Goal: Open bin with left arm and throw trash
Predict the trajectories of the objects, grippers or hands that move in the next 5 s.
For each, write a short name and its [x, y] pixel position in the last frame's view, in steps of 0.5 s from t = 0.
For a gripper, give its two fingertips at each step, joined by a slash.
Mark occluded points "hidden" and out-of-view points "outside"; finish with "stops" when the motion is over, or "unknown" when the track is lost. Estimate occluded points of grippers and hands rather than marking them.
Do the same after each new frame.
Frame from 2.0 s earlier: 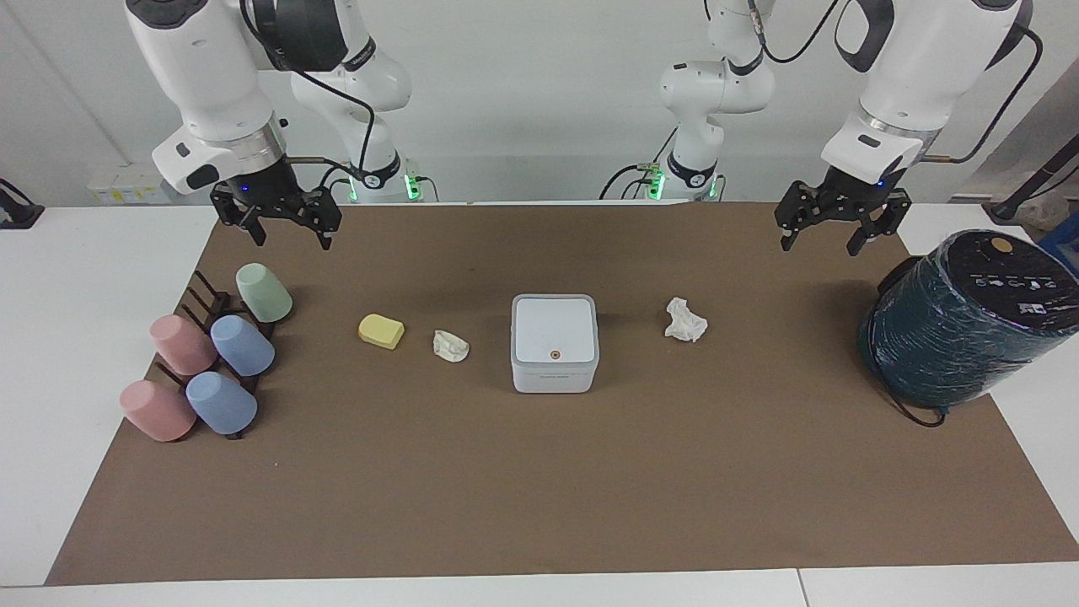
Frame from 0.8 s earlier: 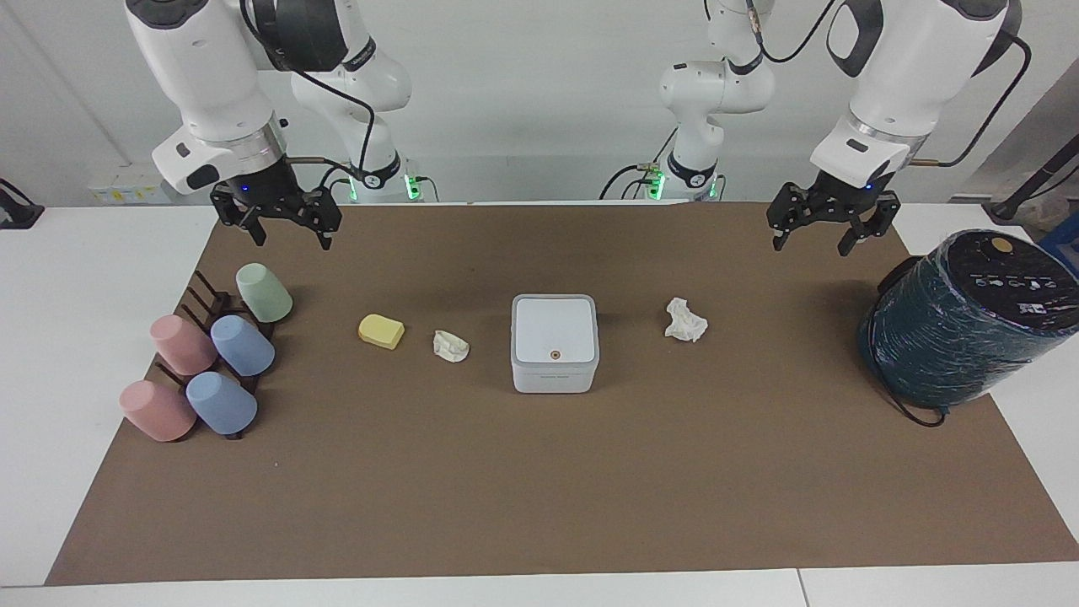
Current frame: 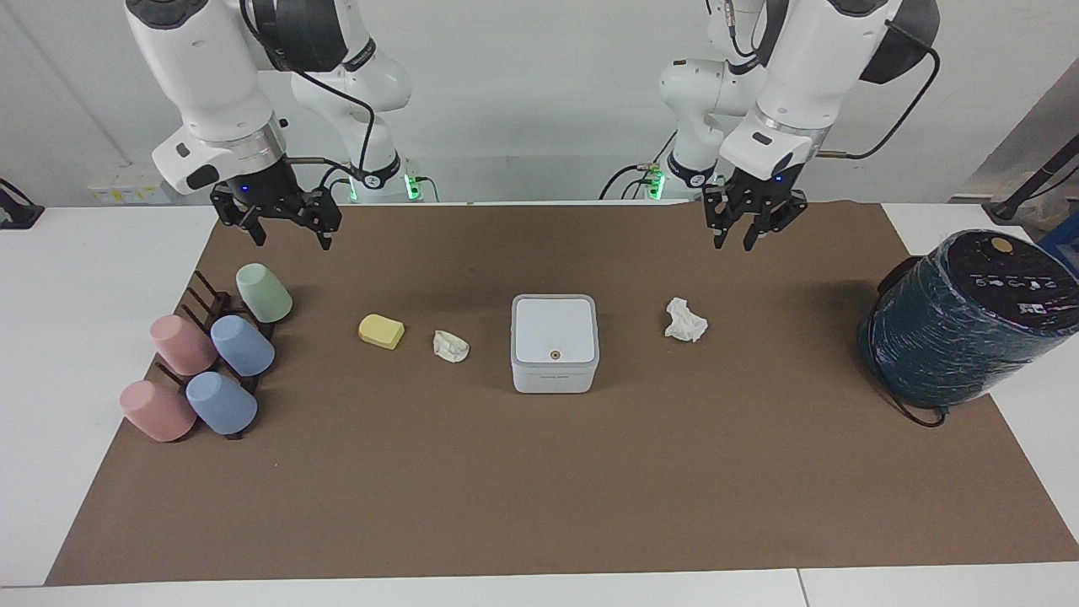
robot's left gripper: [718, 244]/[748, 245] [663, 249]/[664, 249] [601, 259]/[602, 259] [554, 291]/[555, 291] [550, 317]/[551, 317] [550, 341]/[551, 341] [549, 346]/[550, 346] [566, 326]/[567, 326] [616, 294]/[617, 294] [683, 309]/[690, 309] [678, 323]/[725, 327]
robot's right gripper: [264, 241]/[325, 245] [264, 241]/[325, 245] [264, 241]/[325, 245] [264, 241]/[325, 245] [265, 241]/[326, 244] [264, 241]/[325, 245] [262, 243]/[323, 247] [285, 268]/[340, 271] [313, 296]/[362, 298] [329, 318]/[375, 319] [339, 328]/[382, 328]

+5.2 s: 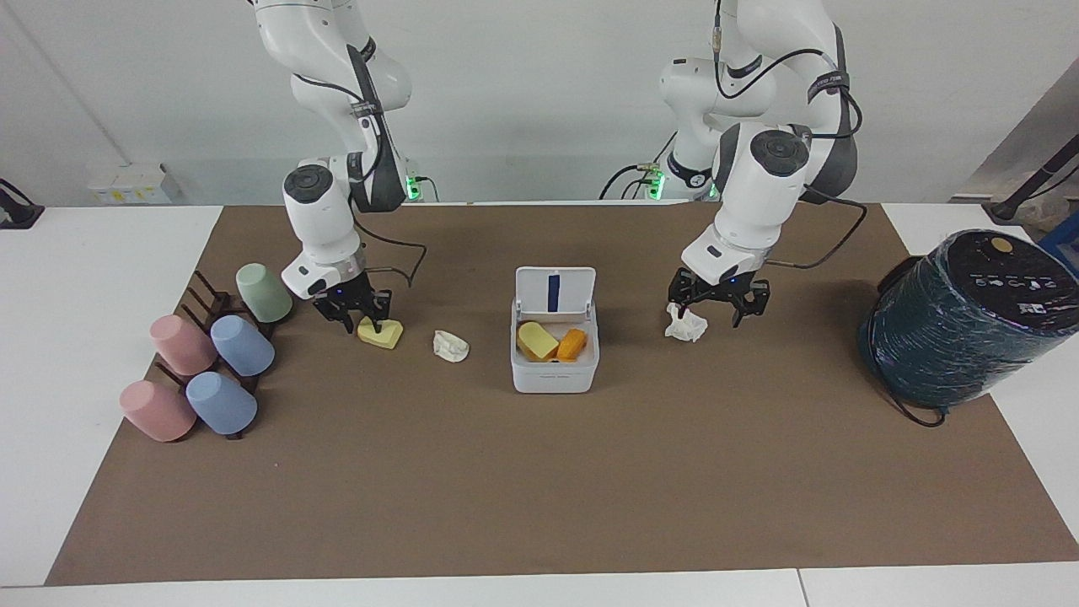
yellow sponge piece: [379, 332] [369, 334] [400, 329] [494, 323] [543, 330] [538, 341] stops
off-white paper wad: [450, 346] [450, 346] [450, 346] [450, 346] [450, 346] [450, 346] [450, 346] [450, 347] [453, 346] [460, 337] [472, 327]
crumpled white tissue: [685, 320] [685, 322] [686, 324] [683, 324] [687, 326] [686, 317] [626, 305] [567, 311] [549, 325] [550, 338] [553, 347]
robot's left gripper: [683, 317]/[733, 324] [675, 323]/[719, 330] [672, 330]/[707, 336] [679, 331]/[696, 334] [686, 335]/[687, 336] [701, 323]/[702, 323] [623, 307]/[625, 307] [569, 316]/[570, 316] [549, 328]/[550, 329] [543, 333]/[560, 336] [557, 310]/[606, 312]
robot's right gripper: [350, 330]/[378, 330] [359, 332]/[360, 332] [388, 327]/[390, 327] [481, 322]/[483, 322] [537, 325]/[541, 325] [506, 330]/[545, 332] [435, 355]/[480, 355] [423, 361]/[467, 352] [440, 358]/[456, 355] [458, 348]/[459, 348] [462, 339]/[462, 338]

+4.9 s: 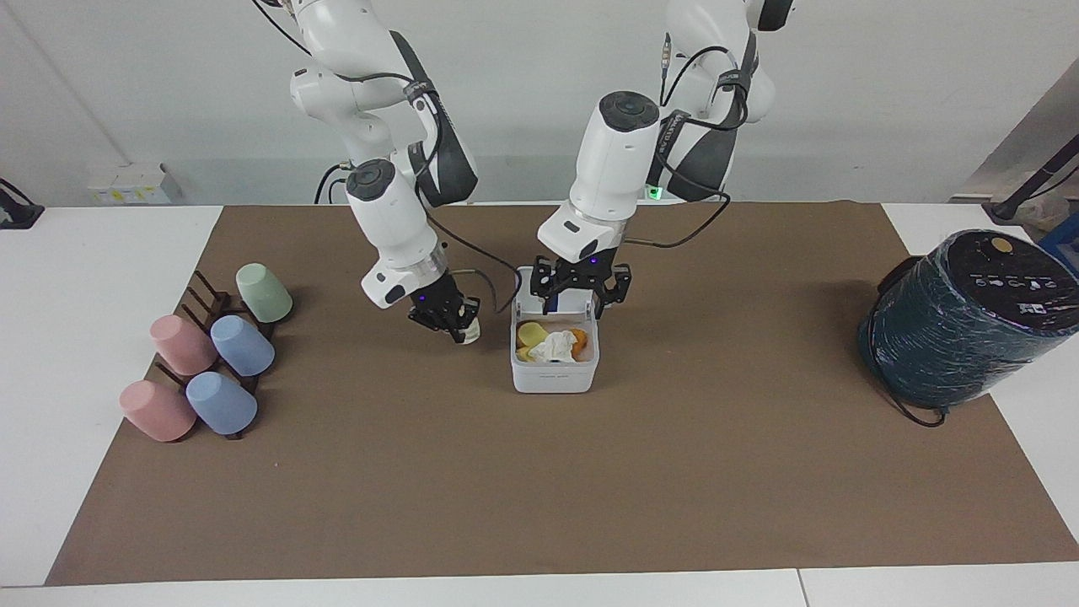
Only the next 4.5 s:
off-white paper wad: [467, 329] [491, 320] [545, 319] stops
robot's left gripper: [546, 313]/[594, 317] [627, 307]/[677, 310] [739, 298]/[791, 308] [803, 284]/[862, 298] [812, 278]/[874, 292] stops
robot's right gripper: [460, 340]/[460, 340] [479, 334]/[480, 334] [532, 333]/[533, 333] [530, 330]/[553, 333] [489, 313]/[532, 318] [382, 289]/[429, 292] [286, 267]/[340, 270] [258, 247]/[317, 255] stops

